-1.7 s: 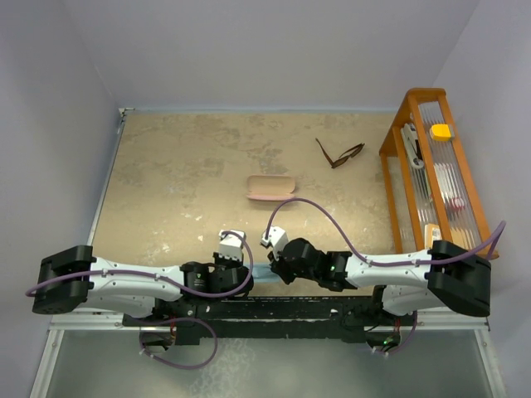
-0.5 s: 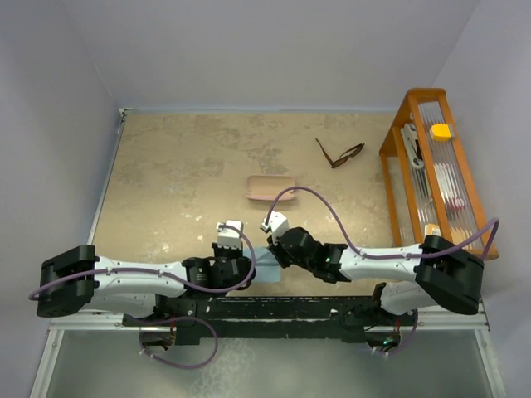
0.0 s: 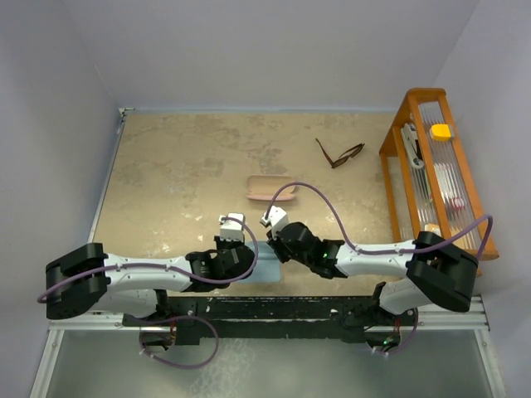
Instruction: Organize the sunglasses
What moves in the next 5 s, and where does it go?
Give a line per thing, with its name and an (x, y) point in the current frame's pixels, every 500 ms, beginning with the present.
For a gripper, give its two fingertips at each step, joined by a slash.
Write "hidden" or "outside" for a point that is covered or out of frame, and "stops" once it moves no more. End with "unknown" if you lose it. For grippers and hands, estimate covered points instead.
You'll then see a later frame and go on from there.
robot's left gripper: (240, 243)/(241, 243) (241, 244)/(242, 244) (238, 247)/(239, 247) (238, 250)/(239, 250) (238, 252)/(239, 252) (237, 254)/(238, 254) (237, 254)/(238, 254) (236, 255)/(237, 255) (236, 255)/(237, 255) (236, 256)/(237, 256) (236, 261)/(237, 261)
robot's right gripper: (271, 244)/(271, 244) (267, 240)/(267, 240) (273, 244)/(273, 244) (274, 248)/(274, 248) (272, 255)/(272, 255) (272, 253)/(272, 253) (270, 250)/(270, 250) (269, 249)/(269, 249) (271, 255)/(271, 255) (270, 259)/(270, 259) (269, 262)/(269, 262)

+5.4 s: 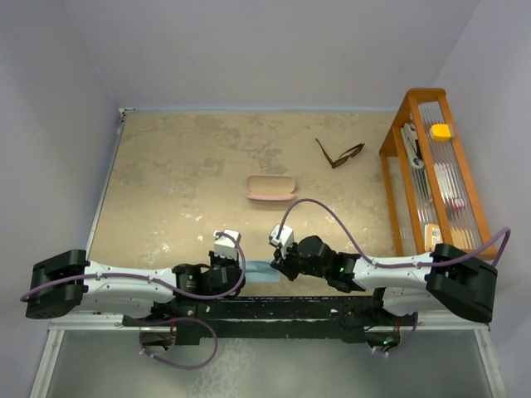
robot's left gripper: (237, 262)/(238, 262) (238, 263)/(239, 263) (239, 265)/(240, 265) (239, 265)/(240, 265) (239, 265)/(240, 265) (240, 267)/(241, 267) (239, 269)/(240, 269) (238, 269)/(240, 269) (238, 268)/(240, 269) (252, 267)/(253, 267) (245, 268)/(246, 268)
robot's right gripper: (270, 264)/(270, 264) (272, 267)/(272, 267) (271, 268)/(271, 268) (271, 269)/(271, 269) (271, 272)/(272, 270) (270, 275)/(271, 272) (270, 276)/(271, 274) (270, 276)/(271, 274) (271, 275)/(271, 275) (274, 276)/(274, 276) (276, 278)/(276, 278)

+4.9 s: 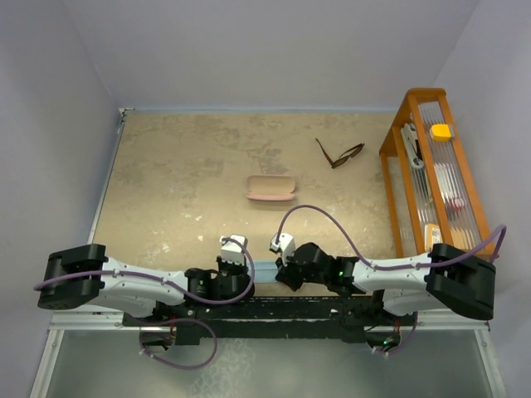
robot's left gripper: (246, 267)/(247, 267) (241, 268)/(242, 268) (237, 264)/(242, 264) (238, 268)/(244, 268) (234, 271)/(241, 271) (235, 272)/(242, 272) (237, 272)/(243, 272) (236, 273)/(240, 273) (229, 275)/(235, 275) stops

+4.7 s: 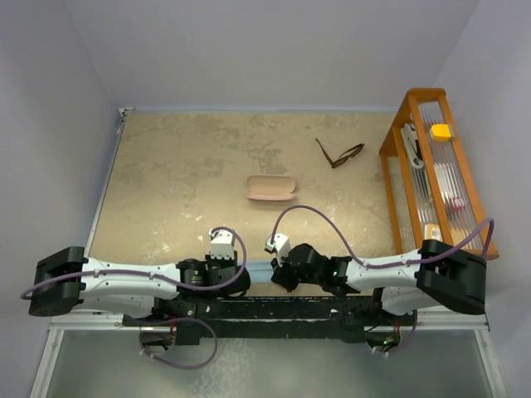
robot's left gripper: (230, 271)/(236, 271) (230, 274)/(236, 275) (233, 274)/(239, 275) (236, 274)/(239, 274) (238, 274)/(239, 274) (247, 271)/(248, 271) (240, 276)/(241, 276) stops
robot's right gripper: (271, 279)/(271, 279) (271, 279)/(271, 279) (271, 279)/(271, 279) (270, 278)/(270, 278) (271, 277)/(271, 277) (277, 268)/(277, 268) (271, 272)/(273, 271) (274, 273)/(277, 272) (278, 276)/(283, 274) (276, 276)/(281, 274) (274, 275)/(278, 273)

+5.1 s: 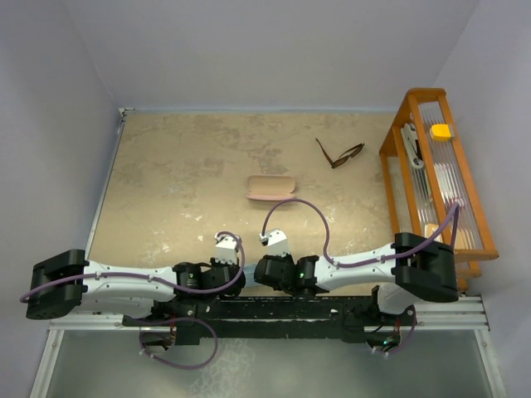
light blue cloth: (256, 274) (256, 274) (256, 273) (257, 263) (263, 236) (264, 211) (266, 191) (266, 188) (266, 188) (266, 190) (268, 194)
robot's left gripper: (238, 279)/(239, 279) (238, 279)/(239, 279) (239, 277)/(240, 277) (242, 264)/(243, 265) (248, 235)/(249, 235) (253, 204)/(254, 204) (255, 186)/(256, 186) (253, 182)/(254, 182) (252, 184)/(253, 184) (252, 187)/(253, 187) (251, 191)/(252, 191)
robot's right gripper: (274, 275)/(277, 273) (275, 274)/(275, 274) (275, 274)/(275, 274) (273, 262)/(273, 262) (282, 235)/(282, 235) (279, 209)/(279, 209) (281, 192)/(281, 192) (282, 188)/(282, 188) (280, 188)/(280, 188) (281, 189)/(281, 189) (286, 200)/(286, 200)

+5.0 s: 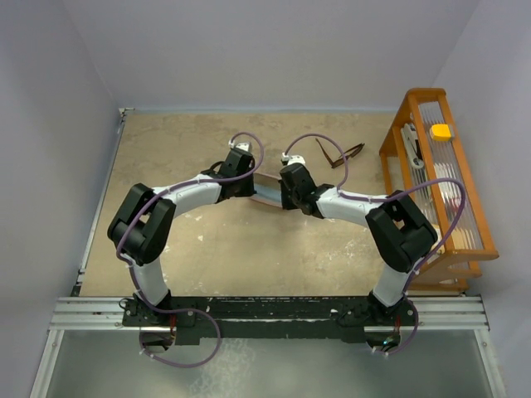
robot's left gripper: (251, 191)/(252, 191) (250, 197)/(251, 197) (249, 204)/(250, 204) (247, 205)/(248, 205) (247, 206)/(248, 206) (248, 206)/(249, 206) (247, 206)/(248, 206) (248, 206)/(249, 206) (248, 207)/(249, 207) (247, 205)/(248, 205) (250, 197)/(251, 197)

